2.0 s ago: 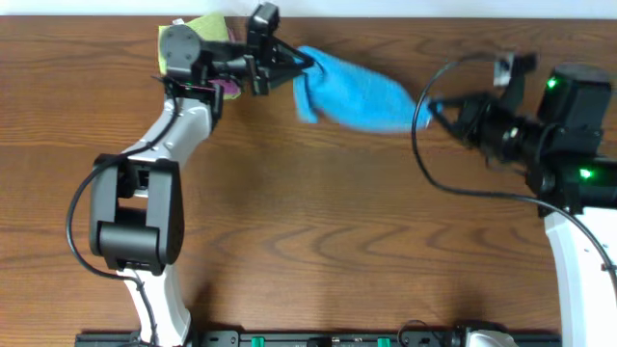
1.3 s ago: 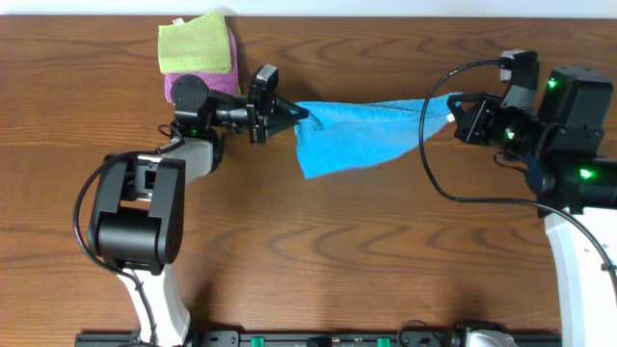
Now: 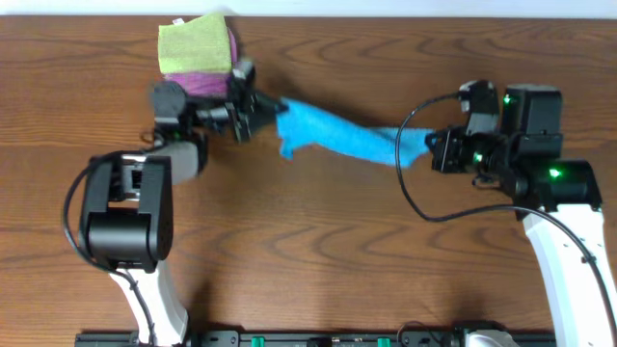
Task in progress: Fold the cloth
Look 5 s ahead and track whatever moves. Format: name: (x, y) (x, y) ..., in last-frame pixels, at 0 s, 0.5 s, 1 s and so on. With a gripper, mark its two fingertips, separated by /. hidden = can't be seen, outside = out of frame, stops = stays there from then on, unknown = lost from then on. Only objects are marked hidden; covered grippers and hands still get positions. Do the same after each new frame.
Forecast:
blue cloth: (347, 134) (344, 190) (341, 217) (347, 224) (347, 223) (348, 218) stops
robot's left gripper: (290, 117)/(290, 116) (292, 217)/(292, 217) (288, 274)/(290, 233) (290, 263)/(291, 224) (308, 231)/(318, 203) (307, 229)/(319, 203) (307, 229)/(319, 203) (307, 229)/(319, 202) (308, 230)/(319, 203) (306, 218)/(314, 192) (301, 165)/(305, 155)
robot's right gripper: (426, 142)/(426, 142) (420, 193)/(420, 193) (399, 212)/(441, 220) (389, 184)/(421, 186) (354, 200)/(377, 195) (359, 179)/(387, 181) (360, 162)/(387, 172) (372, 140)/(399, 153) (373, 168)/(398, 172) (378, 167)/(378, 167) (371, 175)/(371, 175)

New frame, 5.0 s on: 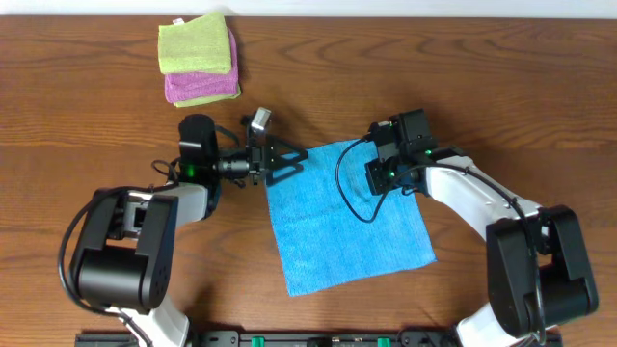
blue cloth: (350, 214) (350, 214) (348, 209) (356, 200) (358, 198) (358, 198) (358, 198) (352, 198) (359, 202) stops
robot's left gripper: (301, 165)/(305, 155) (260, 167)/(285, 151) (254, 172)/(291, 164) (261, 173)/(300, 166) (293, 153)/(294, 153) (297, 160)/(298, 160) (289, 160)/(290, 159) (291, 148)/(291, 147) (266, 155)/(304, 148) (252, 176)/(298, 174) (279, 229)/(319, 240)
robot's right gripper: (371, 175)/(371, 175) (369, 170)/(369, 170) (365, 162)/(365, 162) (378, 153)/(378, 153) (378, 153)/(378, 153) (378, 154)/(378, 154) (379, 154)/(379, 154) (384, 167)/(384, 167) (360, 167)/(399, 169) (376, 188)/(421, 194) (385, 247)/(425, 258)

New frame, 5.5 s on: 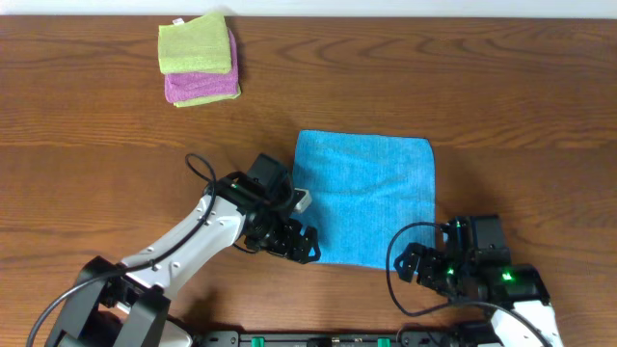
robot's right gripper: (396, 263)/(436, 280) (394, 255)/(432, 276) (400, 250)/(439, 273) (401, 246)/(439, 269) (403, 244)/(440, 267) (407, 243)/(434, 261) (403, 261)/(425, 280) (401, 260)/(425, 285) (401, 256)/(428, 286) (418, 264)/(436, 287) (427, 255)/(440, 270)

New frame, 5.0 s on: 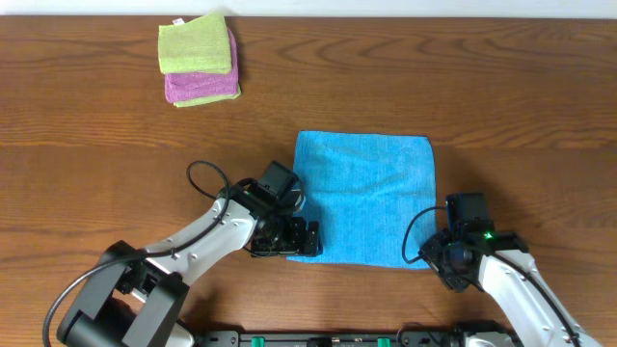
robot's left gripper: (283, 252)/(322, 252) (295, 254)/(303, 254) (294, 260)/(300, 259) (298, 254)/(298, 254) (304, 241)/(305, 241) (290, 245)/(298, 245) (279, 254)/(311, 252) (287, 252)/(316, 246) (296, 259)/(323, 252) (307, 256)/(308, 256) (297, 259)/(298, 258)
robot's right gripper: (427, 255)/(440, 270) (434, 261)/(434, 261) (434, 261)/(434, 261) (433, 259)/(433, 259) (425, 257)/(425, 257) (428, 240)/(428, 240) stops

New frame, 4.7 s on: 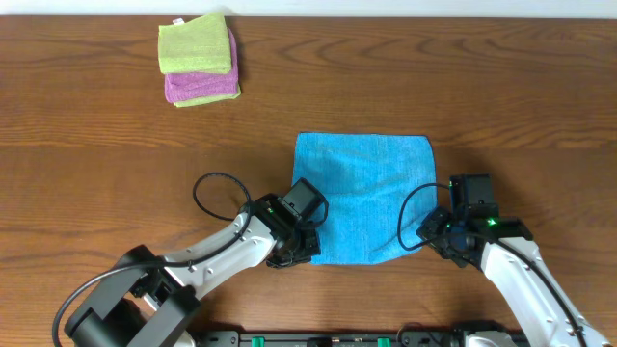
blue cloth: (364, 198) (365, 196) (365, 194) (365, 184) (364, 174) (364, 171) (365, 169) (366, 166) stops
robot's left gripper: (307, 256)/(308, 256) (298, 253)/(299, 252) (309, 234)/(310, 234) (300, 196)/(301, 196) (299, 178)/(300, 177) (304, 166)/(305, 166) (305, 166)/(306, 166) (301, 154)/(302, 154) (303, 146)/(304, 146) (304, 145)/(305, 145) (284, 144)/(319, 130)
robot's right gripper: (430, 236)/(430, 236) (428, 243)/(428, 243) (427, 230)/(427, 230) (432, 208)/(432, 208) (437, 189)/(437, 189) (435, 172)/(435, 172) (435, 165)/(435, 165) (435, 153)/(435, 153) (436, 150)/(436, 150) (438, 150)/(438, 150) (420, 134)/(457, 155)

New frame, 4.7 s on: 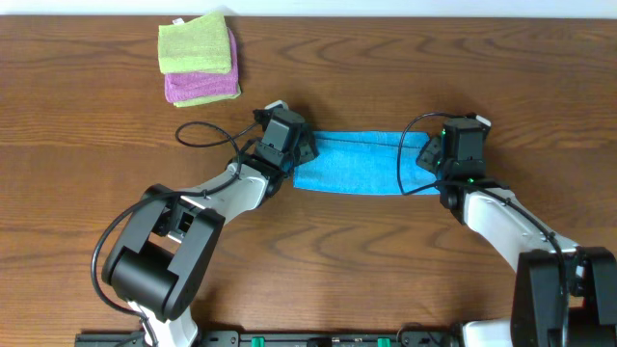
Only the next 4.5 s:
robot's left gripper: (290, 145)/(315, 135) (284, 148)/(319, 134) (282, 175)/(321, 166) (274, 191)/(314, 182) (257, 187)/(301, 179) (284, 165)/(325, 161) (307, 156)/(344, 151) (318, 164)/(333, 161) (320, 161)/(321, 161) (316, 162)/(317, 162)
robot's right gripper: (429, 140)/(449, 152) (418, 136)/(456, 156) (420, 184)/(465, 197) (419, 185)/(465, 196) (416, 187)/(462, 196) (408, 168)/(452, 170) (404, 179)/(445, 177) (409, 165)/(451, 163) (410, 164)/(451, 163) (408, 170)/(449, 170)

